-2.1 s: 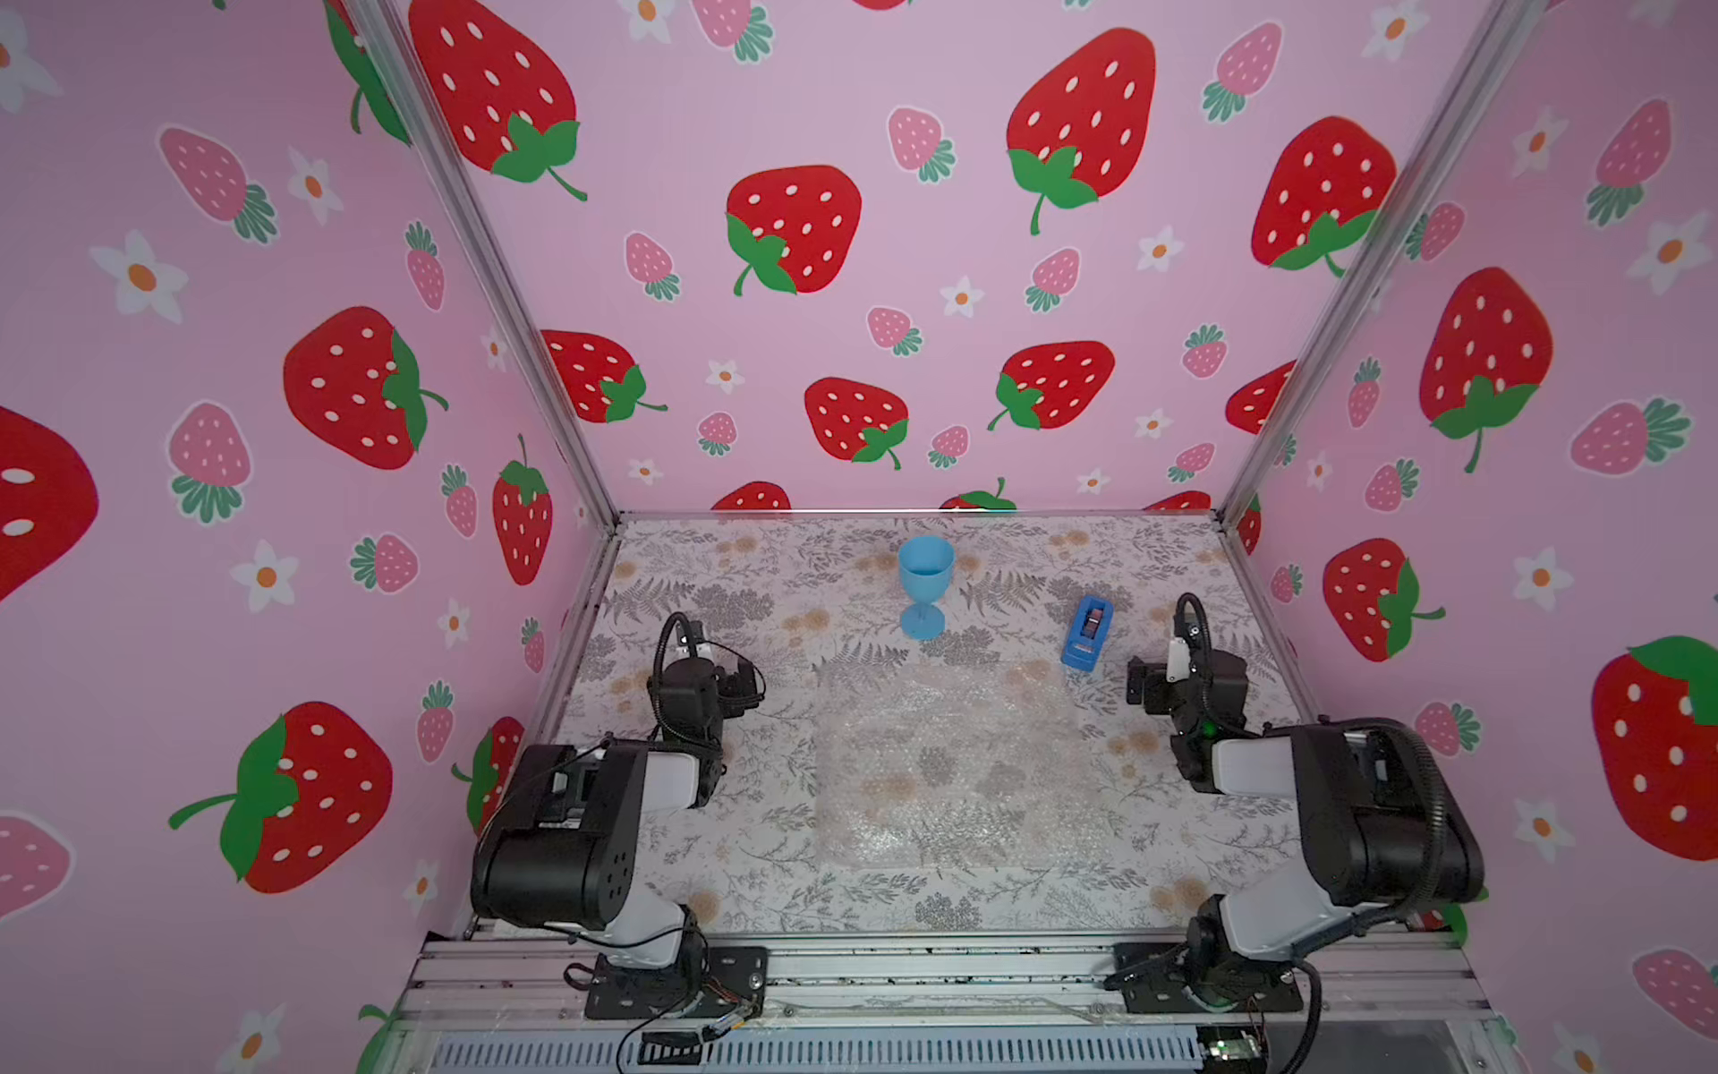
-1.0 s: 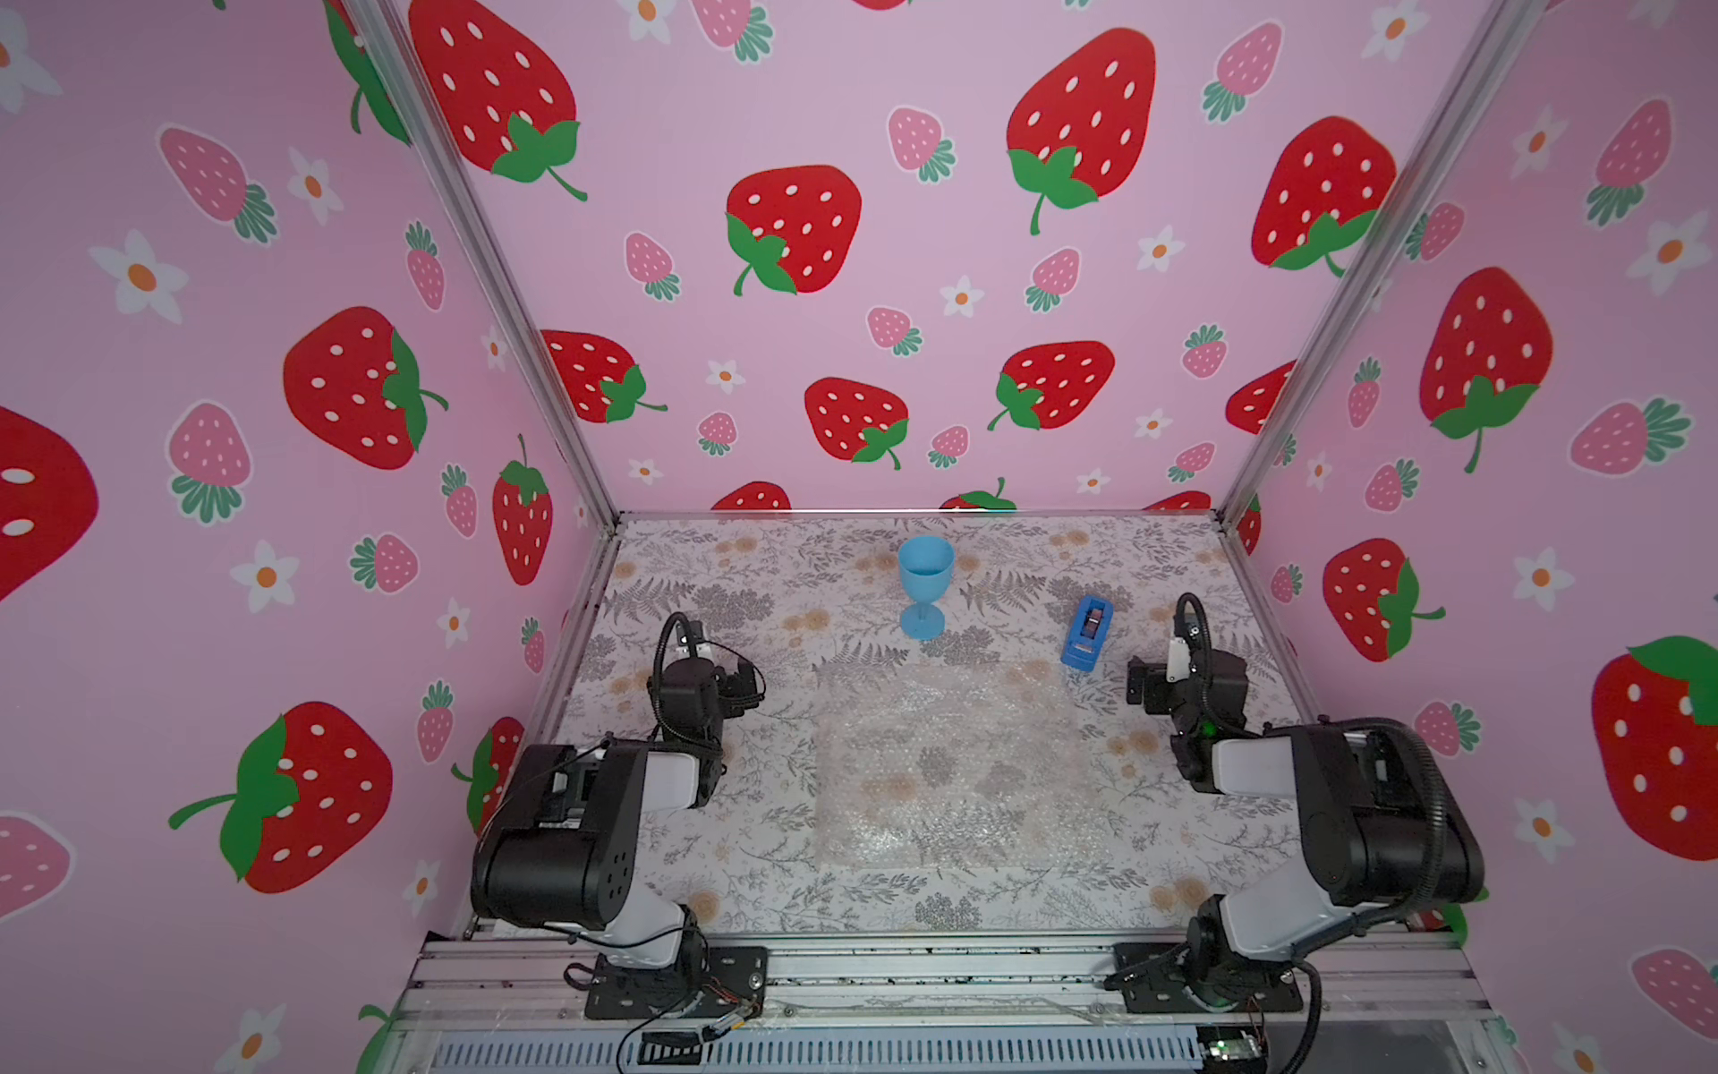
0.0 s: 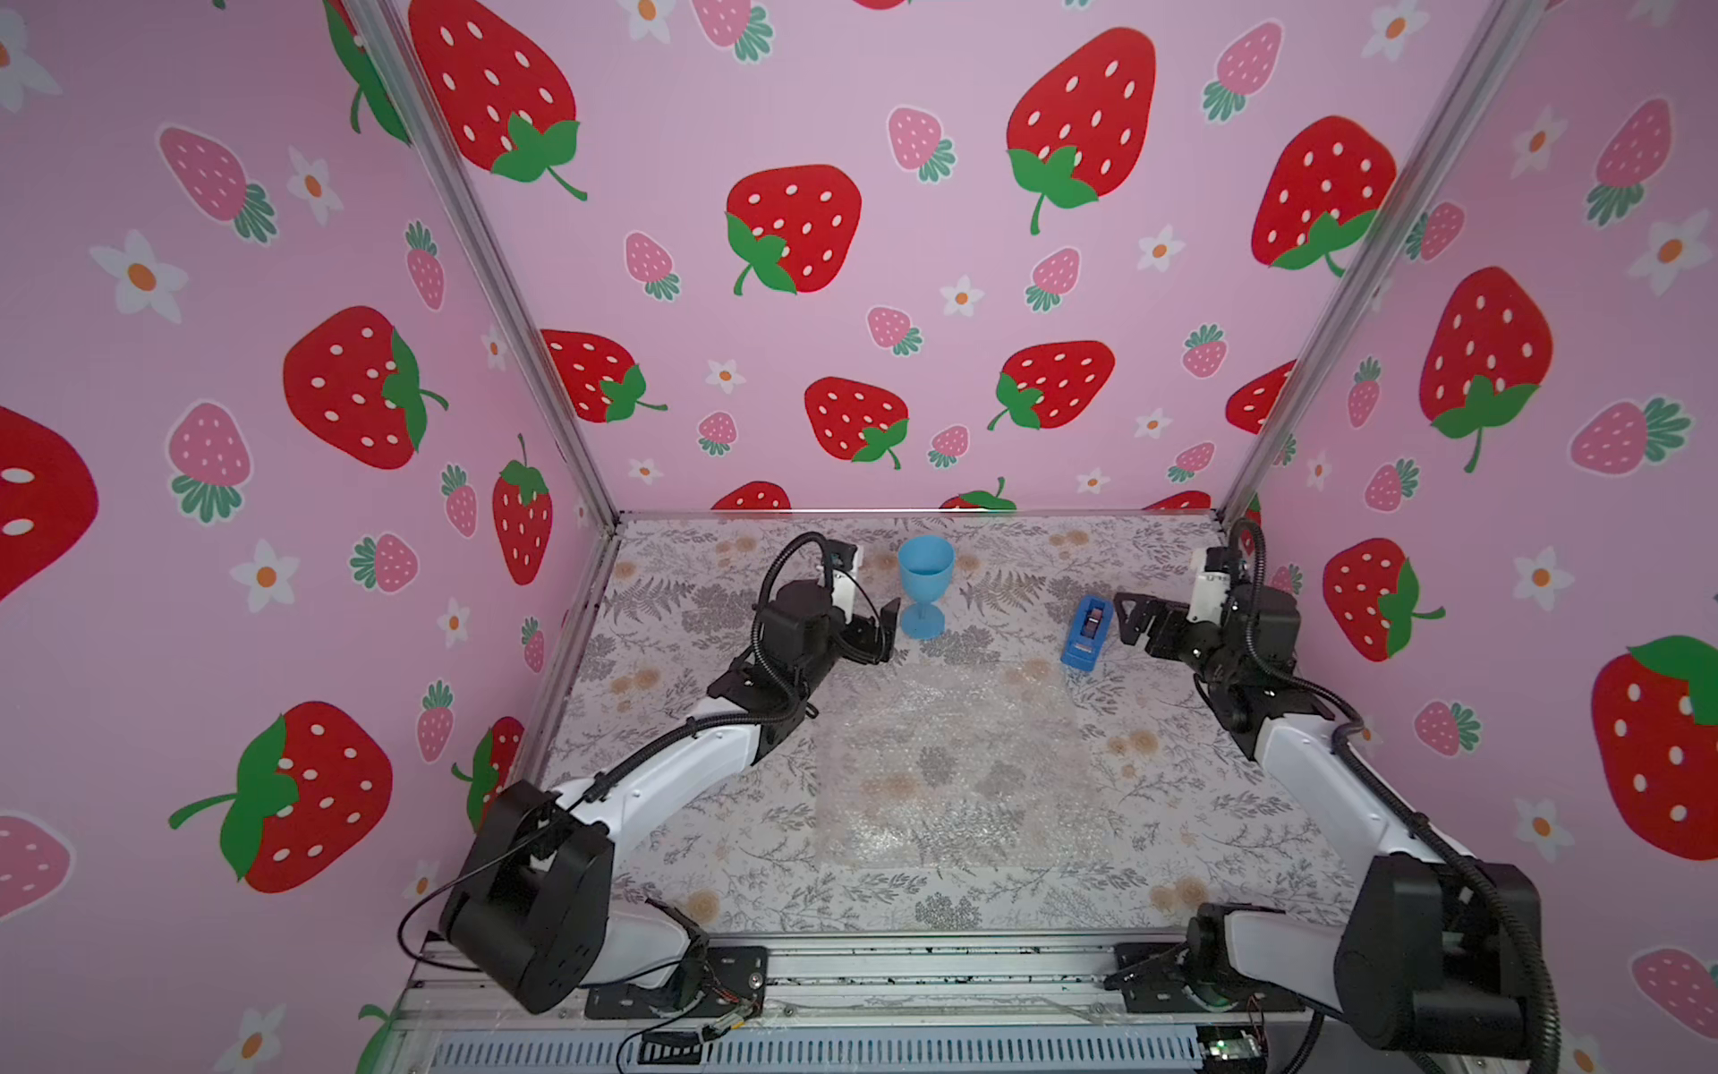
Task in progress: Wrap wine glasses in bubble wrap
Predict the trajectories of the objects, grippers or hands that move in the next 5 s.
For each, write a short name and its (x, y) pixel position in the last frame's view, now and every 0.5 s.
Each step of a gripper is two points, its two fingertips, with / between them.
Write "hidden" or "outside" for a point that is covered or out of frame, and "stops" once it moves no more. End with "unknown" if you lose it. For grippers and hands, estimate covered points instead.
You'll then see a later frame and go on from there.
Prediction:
blue plastic wine glass: (923, 583) (923, 583) (923, 583) (937, 576) (931, 574) (899, 602) (865, 698) (858, 774) stops
robot's left gripper: (831, 581)/(895, 601) (894, 594)/(951, 619) (887, 606)/(941, 627) (911, 566)/(959, 587) (918, 552)/(955, 569) (871, 564)/(915, 572) (839, 682)/(886, 676) (840, 750)/(886, 739) (839, 758)/(884, 745) (825, 745)/(883, 728) (794, 810)/(819, 798)
robot's right gripper: (1116, 597)/(1173, 608) (1049, 626)/(1100, 630) (1009, 665)/(1056, 666) (1010, 669)/(1058, 668) (1011, 675)/(1059, 673) (1012, 679)/(1061, 678) (999, 682)/(1047, 680) (996, 696)/(1045, 697) (997, 699)/(1047, 702) (996, 704)/(1046, 708) (962, 717)/(1005, 720)

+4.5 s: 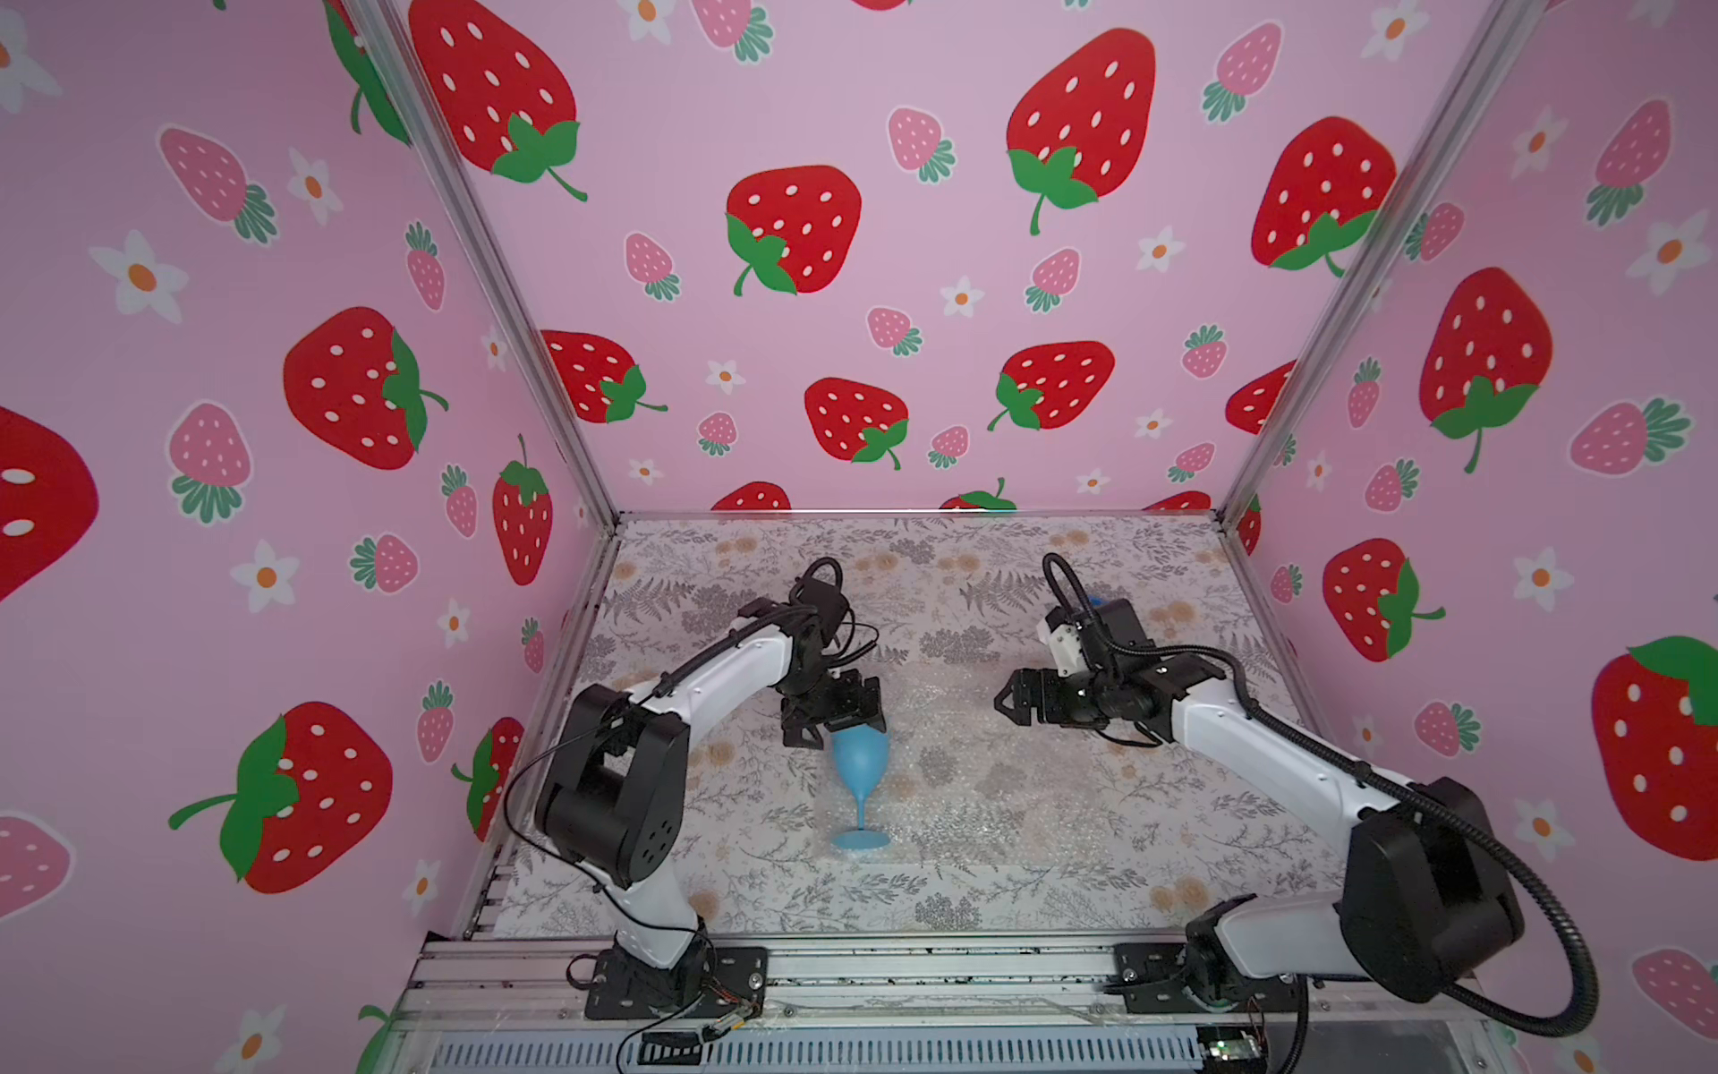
blue plastic wine glass: (859, 771) (859, 768) (859, 766) (881, 765) (918, 765) (940, 765) stops
clear bubble wrap sheet: (961, 768) (961, 768) (961, 768) (963, 765) (965, 760) (972, 758) (985, 759) (994, 759) (987, 755) (980, 751) (973, 749)
robot's left gripper: (825, 745)/(884, 728) (794, 810)/(819, 798) (808, 818)/(829, 806) (824, 803)/(828, 801) (846, 762)/(847, 761) (880, 757)/(881, 756) (936, 773)/(938, 773) (983, 791)/(988, 790) (981, 786)/(992, 784) (956, 775)/(991, 769) (915, 767)/(947, 761)
robot's right gripper: (996, 704)/(1046, 708) (962, 717)/(1005, 720) (950, 722)/(992, 726) (949, 735)/(988, 742) (937, 734)/(970, 747) (943, 744)/(977, 759) (967, 735)/(999, 753) (985, 731)/(1017, 750) (985, 749)/(1004, 760) (980, 752)/(986, 755) (974, 747)/(986, 754)

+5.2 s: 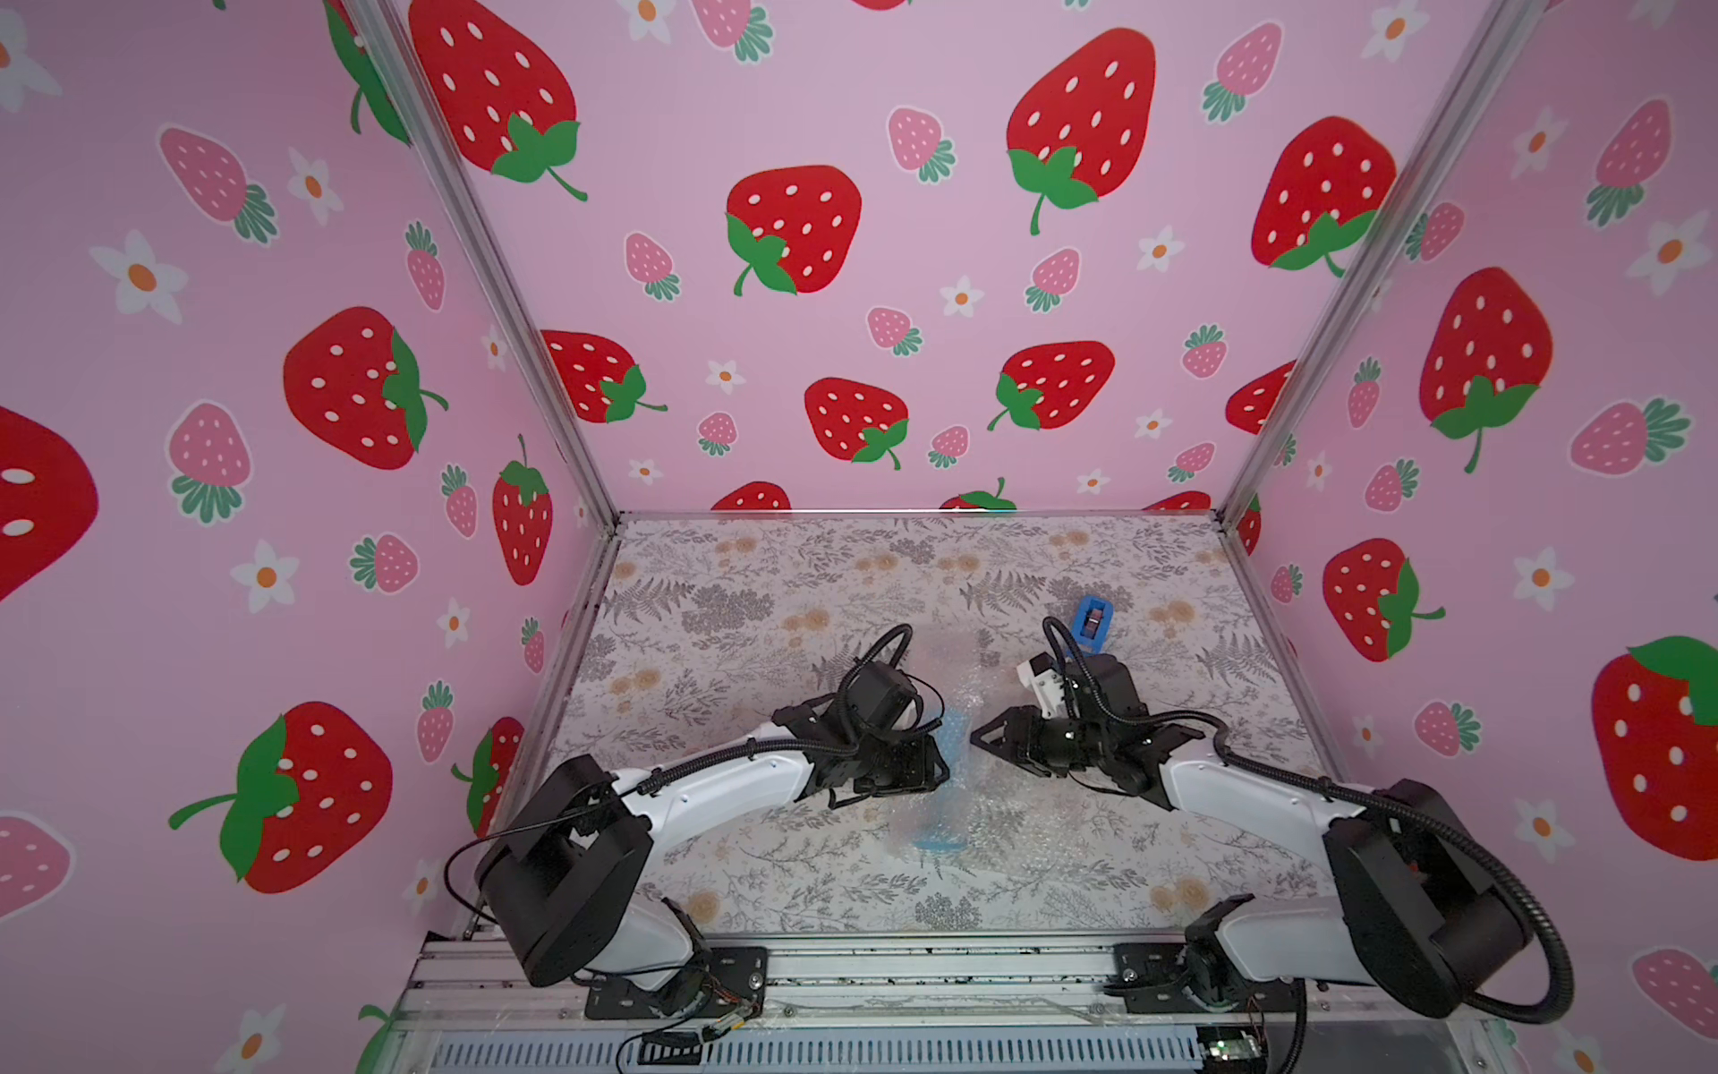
clear bubble wrap sheet: (972, 749) (972, 749) (966, 746) (962, 746) (957, 751) (950, 758) (945, 760) (938, 760) (932, 762) stops
robot's left gripper: (919, 778)/(948, 774) (925, 786)/(952, 783) (905, 753)/(957, 747) (885, 751)/(941, 743) (893, 750)/(945, 734) (896, 747)/(947, 728) (901, 745)/(949, 725) (902, 740)/(944, 728) (900, 727)/(944, 723) (901, 735)/(944, 737) (909, 731)/(953, 735)
robot's right gripper: (972, 738)/(989, 748) (955, 742)/(976, 752) (976, 756)/(979, 758) (978, 763)/(981, 764) (966, 758)/(969, 759) (955, 761)/(957, 762) (948, 764)/(950, 764) (945, 764)/(950, 765) (942, 759)/(956, 762) (972, 771)/(988, 774) (963, 764)/(979, 768)

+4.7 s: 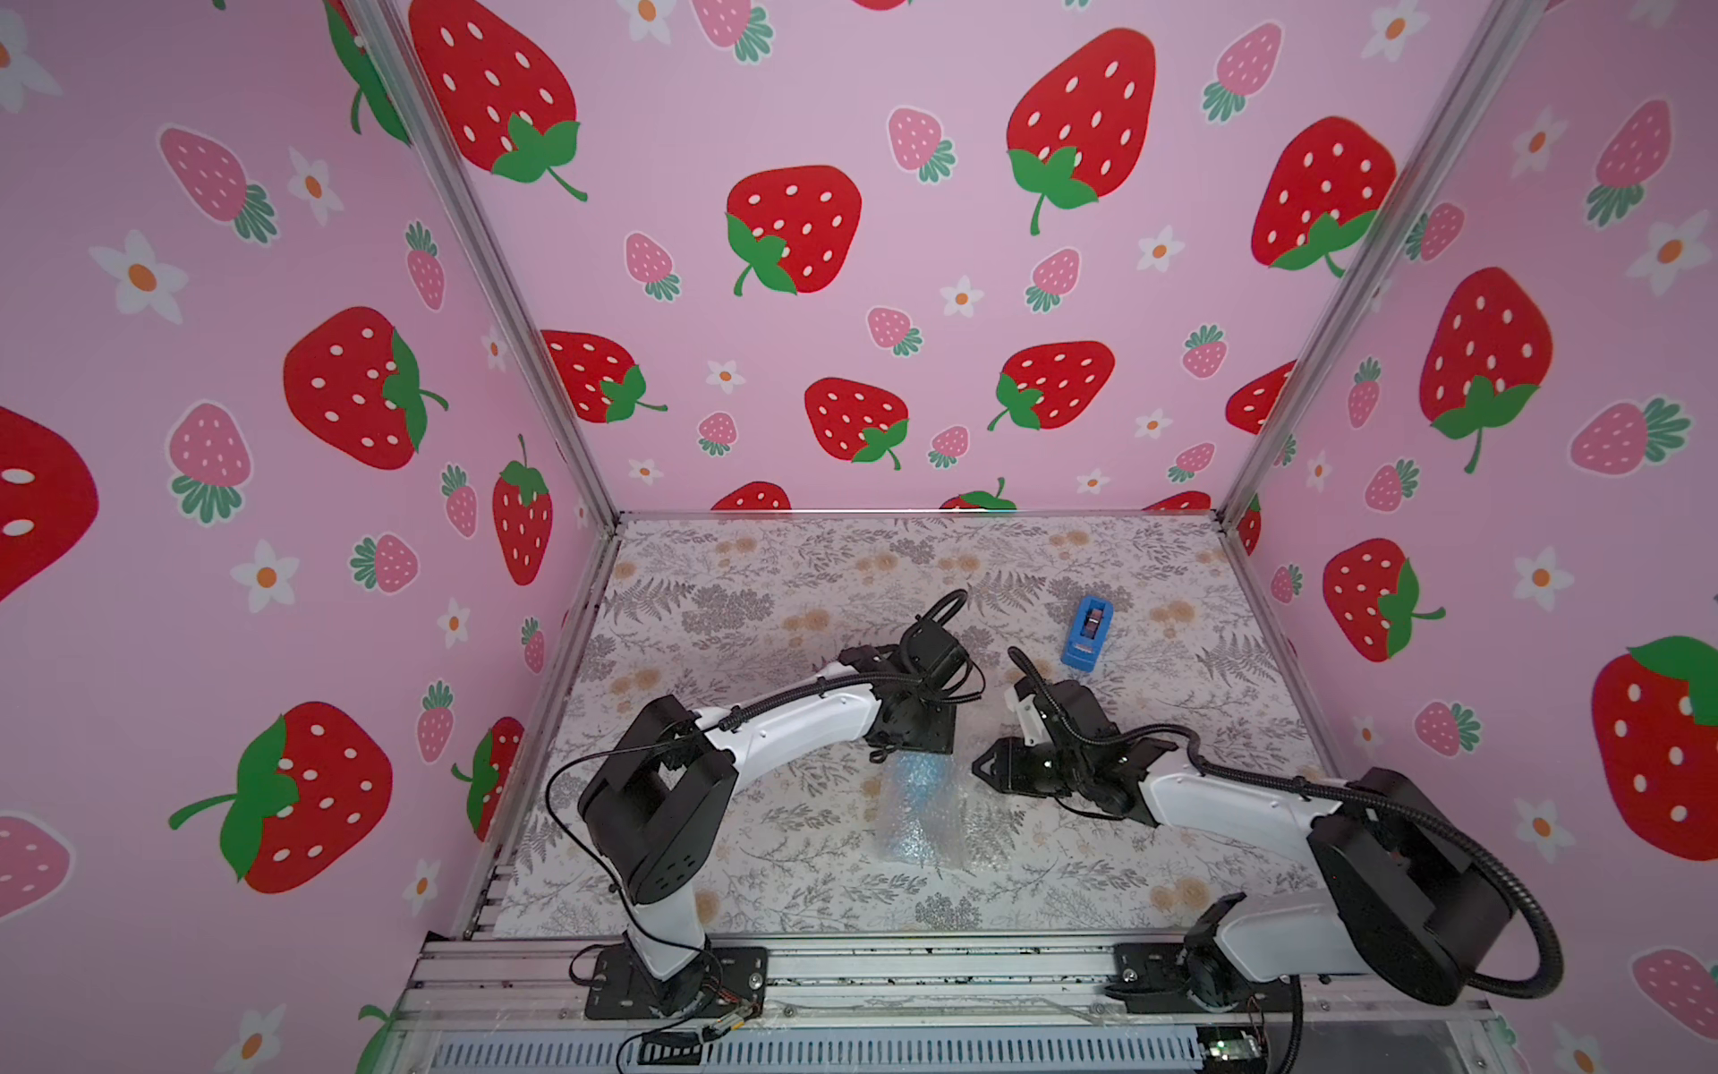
blue plastic wine glass: (918, 781) (912, 781) (907, 781) (900, 781) (891, 781) (891, 781) (891, 781) (891, 781) (883, 781) (875, 779) (867, 777)
clear bubble wrap sheet: (923, 765) (918, 765) (912, 765) (905, 765) (896, 765) (894, 765) (894, 765) (894, 765) (885, 763) (877, 760) (872, 758)
robot's left gripper: (901, 734)/(945, 738) (906, 733)/(957, 738) (873, 737)/(938, 735) (851, 749)/(905, 735) (853, 740)/(905, 724) (861, 741)/(904, 730) (867, 733)/(914, 731) (865, 735)/(922, 735) (852, 743)/(910, 731) (847, 740)/(903, 725) (838, 736)/(893, 725)
robot's right gripper: (975, 767)/(991, 770) (959, 766)/(976, 770) (944, 758)/(960, 763) (924, 746)/(941, 751) (914, 750)/(931, 754) (913, 749)/(930, 753) (937, 755)/(957, 757) (950, 752)/(971, 756) (912, 742)/(935, 748) (901, 739)/(924, 744) (896, 737)/(918, 742)

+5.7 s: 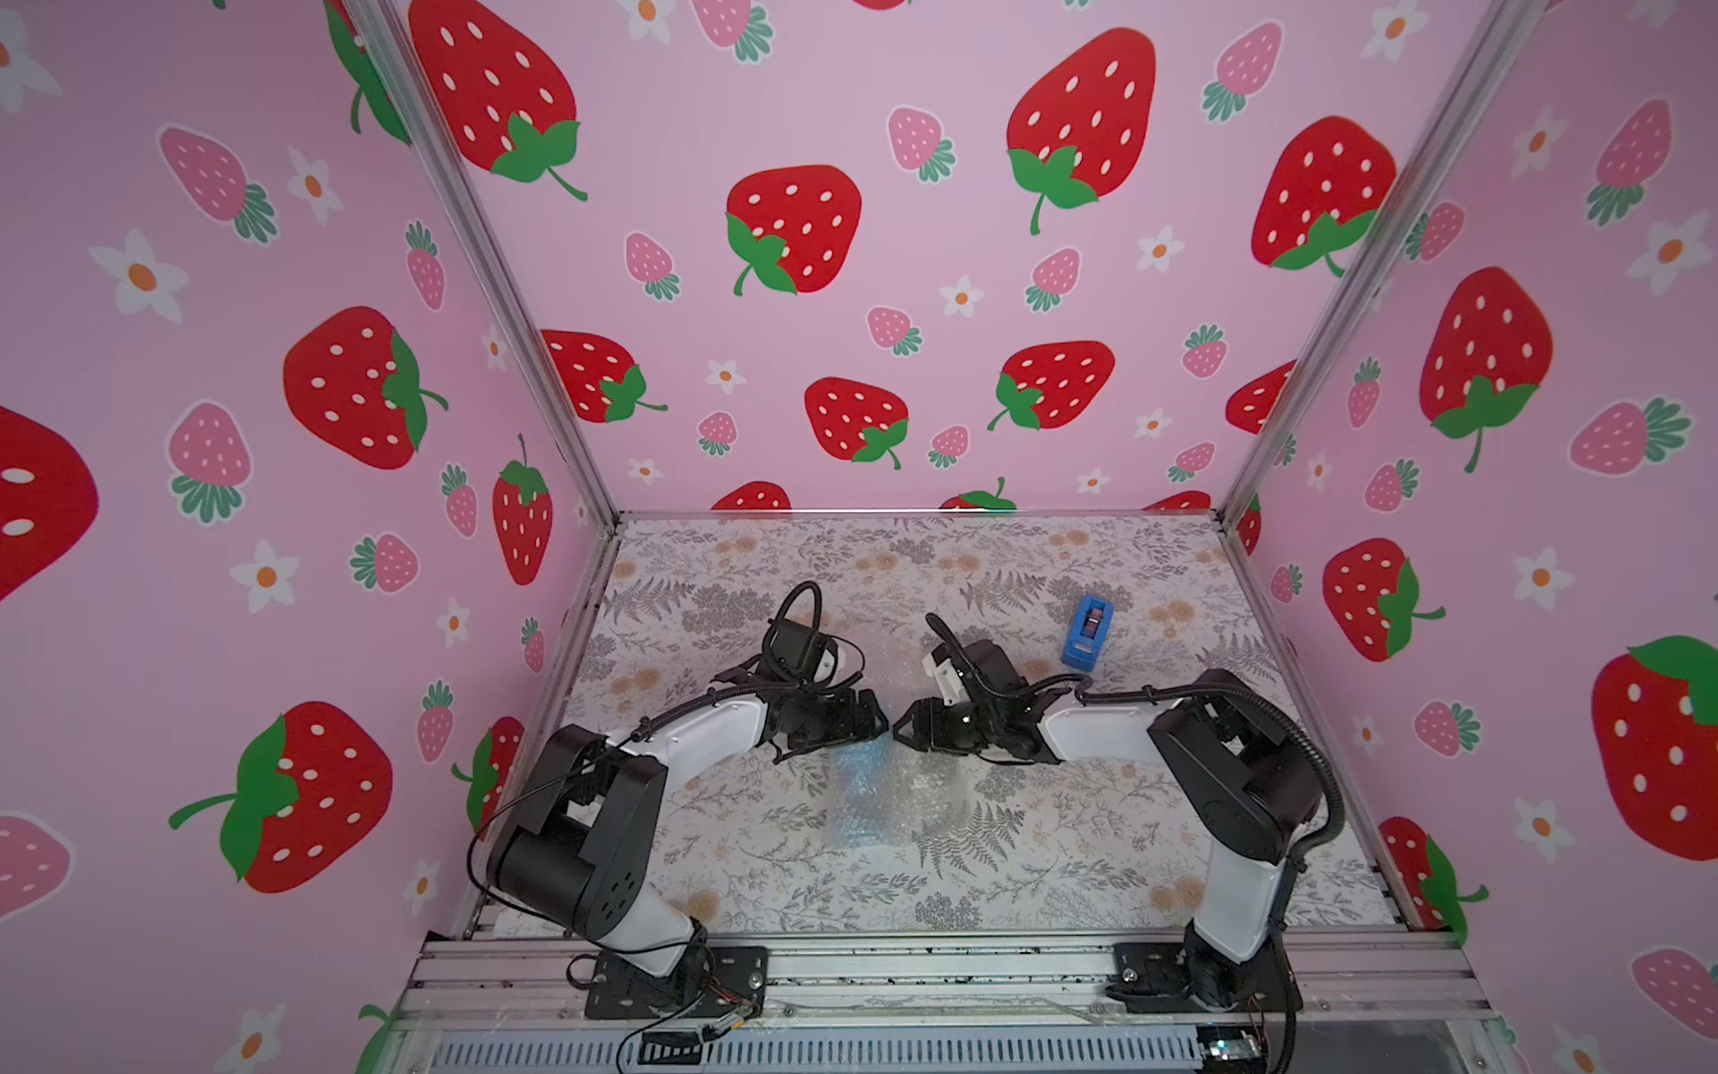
robot's right gripper: (892, 733)/(915, 737) (912, 739)/(938, 743) (947, 742)/(972, 746) (925, 755)/(946, 762) (911, 762)/(932, 769) (904, 758)/(925, 765) (894, 753)/(916, 759) (892, 750)/(914, 755) (893, 749)/(915, 755) (898, 750)/(921, 755) (947, 738)/(973, 747)

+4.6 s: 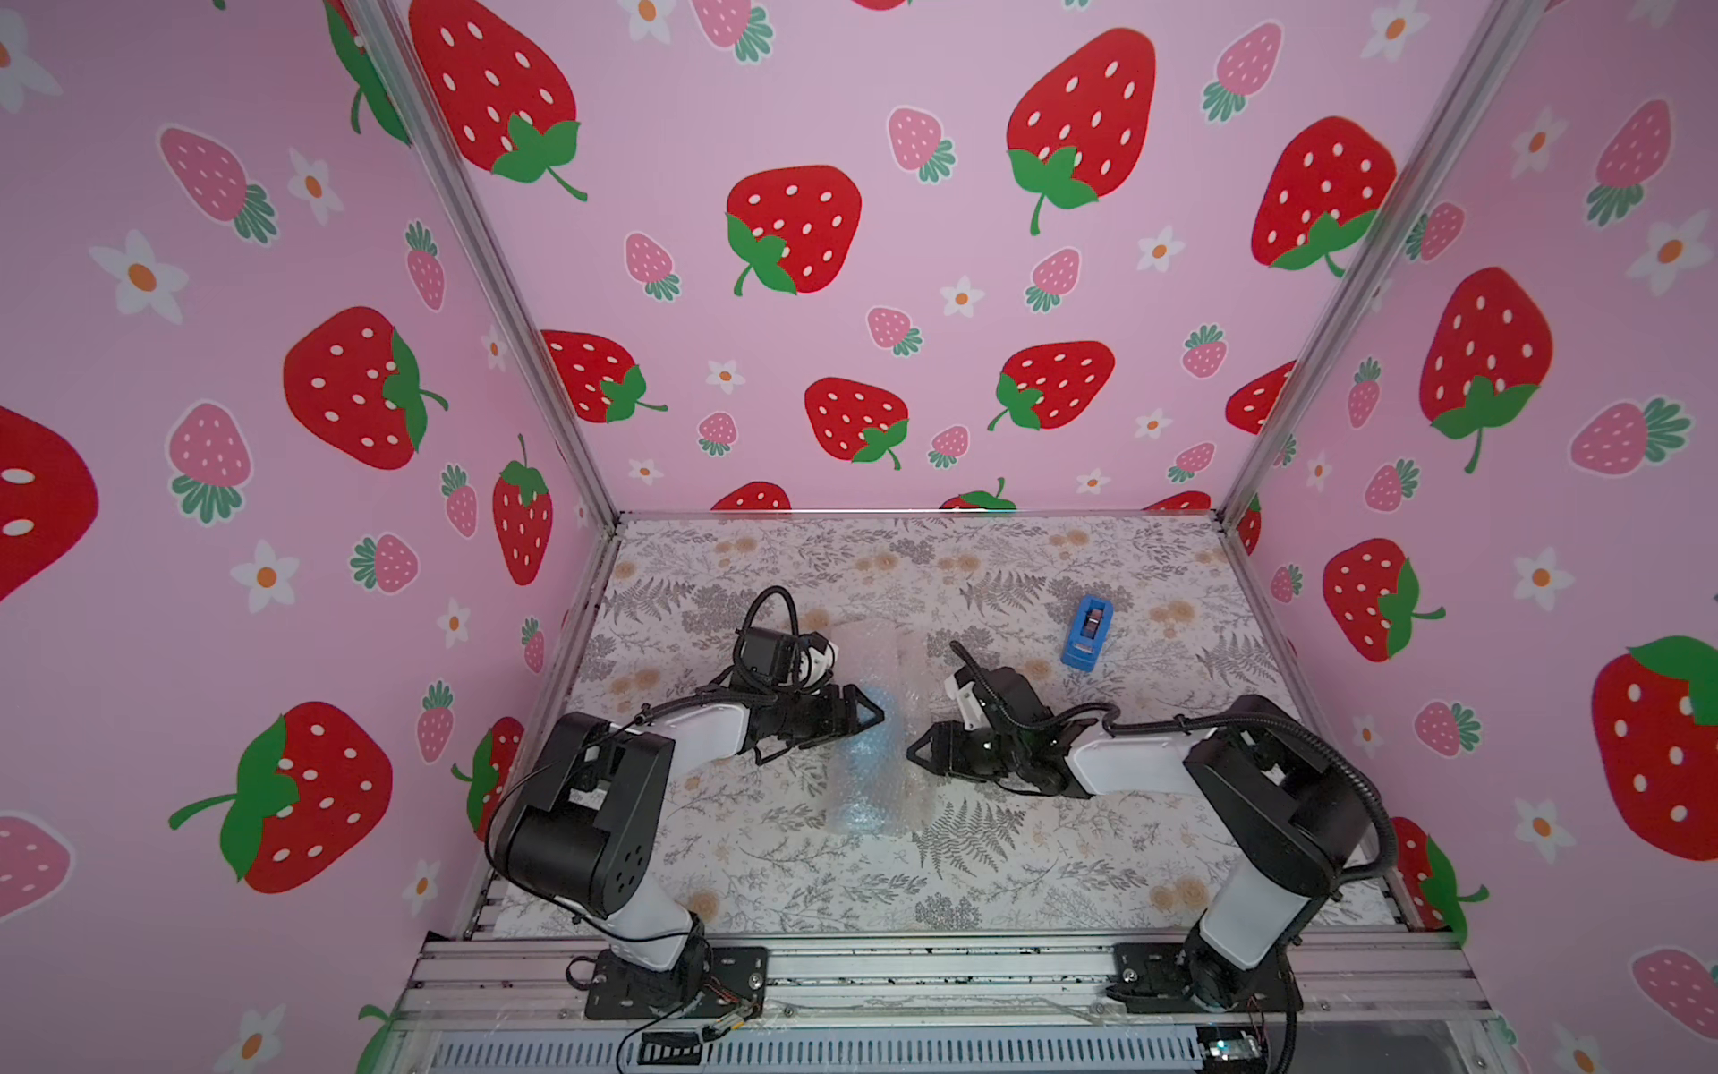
blue plastic wine glass: (867, 754) (872, 756) (876, 757) (897, 755) (908, 754) (908, 754) (903, 757) (897, 758) (891, 760) stops
clear bubble wrap sheet: (870, 728) (874, 731) (879, 733) (902, 733) (914, 733) (913, 733) (908, 735) (903, 736) stops
robot's left gripper: (848, 728)/(882, 717) (851, 723)/(891, 719) (854, 725)/(895, 720) (877, 726)/(914, 717) (892, 730)/(934, 716) (872, 736)/(919, 721) (882, 737)/(917, 723) (883, 736)/(914, 722) (876, 739)/(906, 723) (852, 747)/(893, 723) (857, 748)/(882, 734)
robot's right gripper: (911, 752)/(935, 758) (944, 736)/(971, 745) (931, 740)/(941, 743) (945, 727)/(946, 728) (954, 736)/(956, 736) (958, 732)/(960, 733) (934, 719)/(939, 719) (916, 711)/(930, 714) (902, 712)/(915, 715) (897, 711)/(911, 714) (892, 713)/(901, 715)

